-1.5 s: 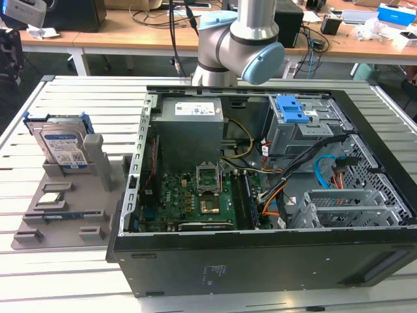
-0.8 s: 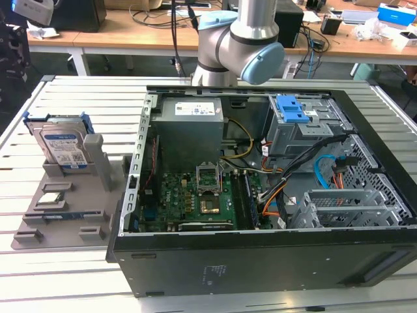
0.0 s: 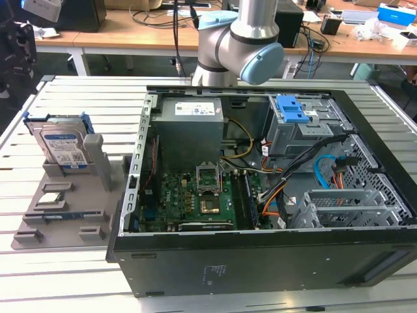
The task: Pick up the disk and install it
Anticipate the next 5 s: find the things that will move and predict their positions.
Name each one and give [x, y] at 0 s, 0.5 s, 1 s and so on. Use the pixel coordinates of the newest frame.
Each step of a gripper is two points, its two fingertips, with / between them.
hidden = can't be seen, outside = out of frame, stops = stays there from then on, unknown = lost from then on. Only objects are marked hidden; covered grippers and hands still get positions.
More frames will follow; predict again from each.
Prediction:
black two-finger gripper: [14, 101]/[32, 87] [17, 103]/[35, 89] [20, 105]/[37, 90] [23, 107]/[40, 92] [26, 108]/[42, 93] [27, 110]/[43, 95] [32, 116]/[46, 101] [35, 120]/[48, 105] [37, 122]/[49, 107] [40, 124]/[50, 108] [42, 126]/[51, 111]

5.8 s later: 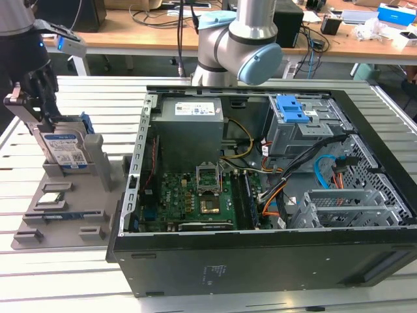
hard disk in blue caddy: [65, 144] [65, 144] [65, 144] [65, 144] [65, 144] [66, 143] [66, 143] [66, 143] [65, 141] [64, 138] [62, 133]
black two-finger gripper: [47, 132]/[55, 118] [51, 137]/[58, 122] [54, 141]/[61, 127] [55, 142]/[61, 128] [55, 142]/[61, 130] [55, 141]/[59, 133] [55, 141]/[59, 133] [55, 141]/[59, 133] [55, 138]/[58, 131] [54, 135]/[57, 127] [52, 130]/[56, 123]

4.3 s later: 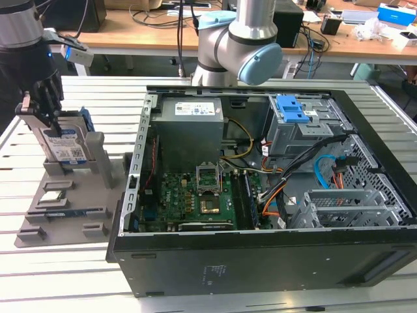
hard disk in blue caddy: [65, 140] [63, 135] [61, 131] [60, 126] [58, 120] [56, 115] [55, 110] [54, 105] [52, 99] [50, 94] [49, 87]
black two-finger gripper: [54, 137]/[58, 129] [53, 132]/[57, 124] [51, 127]/[55, 120] [49, 122]/[53, 114] [48, 116]/[51, 108] [46, 110]/[50, 102] [45, 105]/[49, 97] [43, 99]/[47, 92] [41, 92]/[45, 85] [39, 86]/[43, 79] [37, 80]/[42, 72]

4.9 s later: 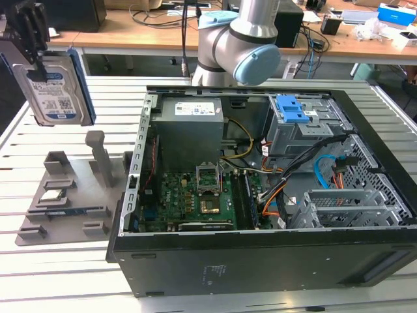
hard disk in blue caddy: [49, 89] [48, 82] [46, 75] [44, 68] [43, 61] [42, 53] [40, 47] [38, 42] [37, 36] [35, 30] [34, 21]
black two-finger gripper: [38, 82]/[42, 74] [36, 74]/[40, 67] [34, 67]/[38, 59] [32, 59]/[36, 52] [30, 51]/[35, 44] [28, 42]/[33, 35] [26, 35]/[31, 29] [24, 30]/[29, 23] [22, 24]/[27, 18] [20, 17]/[25, 11] [17, 7]/[23, 2]

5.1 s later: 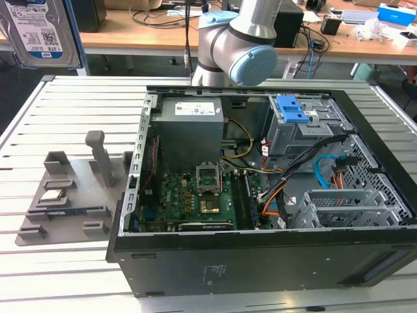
hard disk in blue caddy: [33, 20] [32, 15] [33, 11] [37, 11] [43, 11] [54, 11] [65, 12] [76, 12] [88, 13] [100, 13] [112, 13]

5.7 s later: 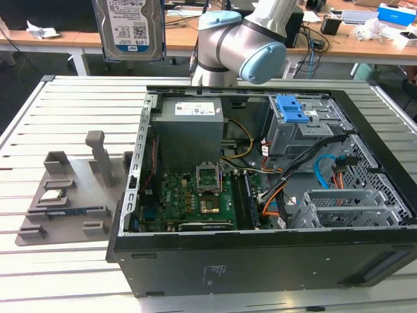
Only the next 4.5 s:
hard disk in blue caddy: [129, 13] [142, 14] [150, 14] [159, 14] [168, 14] [173, 14] [176, 15] [177, 17] [177, 20] [177, 23]

